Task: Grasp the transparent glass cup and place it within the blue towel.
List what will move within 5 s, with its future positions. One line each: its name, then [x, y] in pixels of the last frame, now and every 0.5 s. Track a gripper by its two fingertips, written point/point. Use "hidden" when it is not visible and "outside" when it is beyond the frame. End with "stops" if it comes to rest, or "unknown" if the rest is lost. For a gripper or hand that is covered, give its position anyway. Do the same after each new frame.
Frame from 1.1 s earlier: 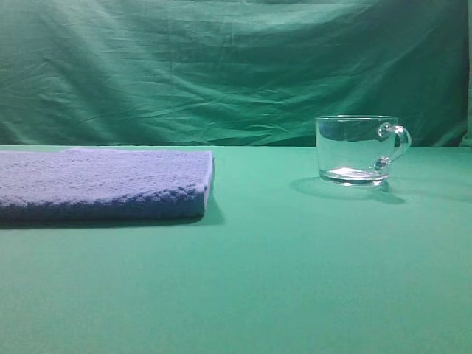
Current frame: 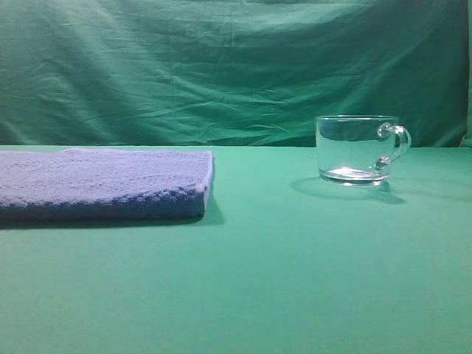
transparent glass cup: [359, 149] [359, 149] [359, 149] [359, 149] [359, 149] [359, 149] [359, 148] [225, 83] [108, 56] [61, 133] [63, 140]
black robot gripper: outside outside outside outside outside [386, 128]/[453, 124] [386, 158]/[403, 156] [252, 90]/[269, 89] [137, 62]/[152, 61] [85, 130]/[111, 126] [75, 96]/[137, 90]

